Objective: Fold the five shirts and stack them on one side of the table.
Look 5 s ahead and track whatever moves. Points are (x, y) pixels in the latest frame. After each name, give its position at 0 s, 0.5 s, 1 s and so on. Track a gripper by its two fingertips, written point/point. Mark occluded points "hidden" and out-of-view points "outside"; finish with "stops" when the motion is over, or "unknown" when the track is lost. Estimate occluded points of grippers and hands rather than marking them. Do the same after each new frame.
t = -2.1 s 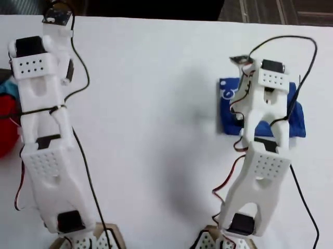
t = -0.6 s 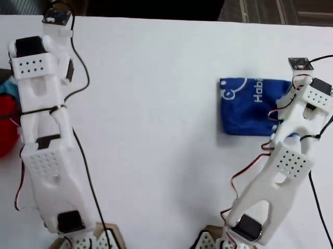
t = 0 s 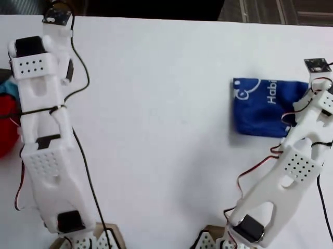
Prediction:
red shirt: (6, 126) (6, 126) (6, 126) (6, 126) (10, 120) (23, 118) (45, 122) (68, 127) (71, 128) stops
left gripper: (54, 89)/(48, 87) (54, 89)/(48, 87) (34, 91)/(20, 87) outside outside (20, 99)/(13, 97) (35, 99)/(22, 95) (49, 100)/(31, 92) (14, 126)/(6, 117) outside (4, 120)/(1, 118)
right gripper: (299, 114)/(304, 115) (302, 113)/(307, 114) (287, 99)/(292, 99) (247, 108)/(252, 106) (240, 122)/(245, 120) (241, 129)/(245, 128) (237, 129)/(242, 127) (234, 128)/(238, 126) (193, 122)/(197, 119) (172, 122)/(176, 119) (170, 128)/(175, 125)

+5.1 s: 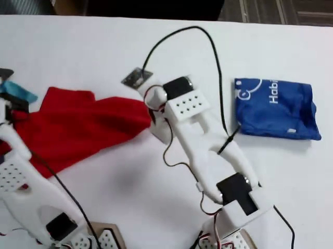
red shirt: (71, 129) (89, 113) (105, 116) (105, 117) (104, 117) (103, 117) (103, 117) (103, 116) (103, 115) (107, 114) (118, 113)
left gripper: (4, 120)/(1, 118) (85, 85)/(81, 83) (140, 102)/(136, 99) (137, 104)/(126, 95) (133, 106)/(116, 92) (106, 104)/(88, 92) (87, 103)/(71, 94) (109, 101)/(102, 95) (129, 96)/(122, 89) (132, 101)/(121, 90) (149, 106)/(142, 97)
right gripper: (171, 130)/(175, 127) (194, 122)/(198, 120) (240, 125)/(245, 123) (227, 119)/(232, 117) (214, 114)/(219, 112) (218, 111)/(223, 108) (229, 109)/(233, 106) (255, 111)/(260, 110) (269, 114)/(274, 113) (281, 119)/(285, 118) (285, 123)/(290, 122)

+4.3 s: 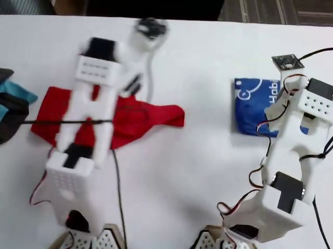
red shirt: (103, 115) (113, 113) (124, 112) (134, 110) (152, 112) (162, 125) (164, 128) (140, 127) (128, 130) (126, 133) (124, 136)
left gripper: (125, 100)/(113, 87) (142, 104)/(134, 94) (159, 109)/(154, 101) (176, 113)/(174, 108) (183, 117)/(180, 106) (154, 110)/(143, 94) (136, 111)/(126, 101) (100, 111)/(96, 107) (77, 117)/(73, 114) (72, 125)/(61, 116) (69, 131)/(53, 119)
right gripper: (279, 117)/(284, 116) (283, 121)/(288, 121) (288, 125)/(293, 125) (292, 129)/(297, 129) (290, 129)/(295, 130) (270, 124)/(275, 124) (233, 118)/(238, 117) (202, 121)/(210, 116) (199, 132)/(212, 123) (184, 123)/(195, 117) (174, 115)/(182, 110)

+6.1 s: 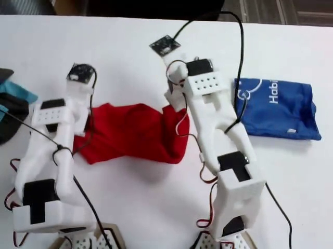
red shirt: (123, 133) (131, 130) (138, 133) (139, 134) (139, 134) (139, 134) (139, 134) (139, 134) (139, 134) (140, 133) (138, 130)
left gripper: (73, 133)/(60, 131) (72, 133)/(67, 132) stops
right gripper: (183, 106)/(188, 104) (205, 103)/(212, 102) (213, 111)/(228, 109) (214, 118)/(232, 117) (209, 126)/(225, 124) (205, 131)/(220, 130) (206, 131)/(217, 130) (207, 133)/(220, 132) (208, 132)/(223, 131) (212, 131)/(221, 130) (214, 122)/(218, 122)

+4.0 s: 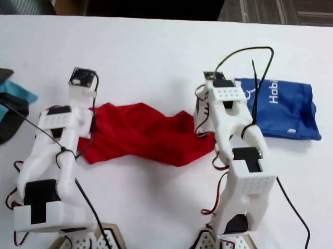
red shirt: (139, 134) (140, 133) (138, 130) (131, 122) (124, 113) (121, 107) (136, 114) (162, 117) (160, 121) (157, 125) (158, 132)
left gripper: (73, 133)/(68, 132) (73, 133)/(68, 132) (72, 132)/(67, 131) (71, 125)/(65, 124) (73, 110)/(65, 109) (93, 107)/(76, 103) (109, 106)/(105, 103) (138, 133)/(134, 129) (130, 128)/(123, 122) (121, 123)/(112, 115) (123, 133)/(115, 126)
right gripper: (208, 132)/(223, 131) (212, 131)/(221, 130) (214, 122)/(218, 122) (212, 101)/(217, 100) (212, 91)/(217, 90) (212, 85)/(216, 84) (220, 84)/(224, 83) (229, 81)/(234, 80) stops

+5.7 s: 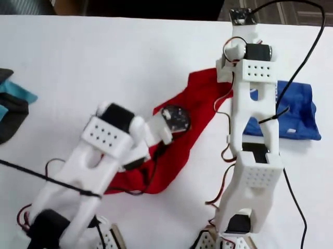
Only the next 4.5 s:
red shirt: (160, 142) (155, 146) (155, 146) (150, 139) (145, 131) (143, 128) stops
left gripper: (129, 153)/(126, 147) (114, 138)/(102, 122) (126, 146)/(121, 136) (105, 129)/(95, 118) (83, 113)/(69, 100) (96, 110)/(83, 98) (120, 113)/(109, 100) (123, 111)/(113, 98) (125, 112)/(118, 103) (126, 110)/(121, 105)

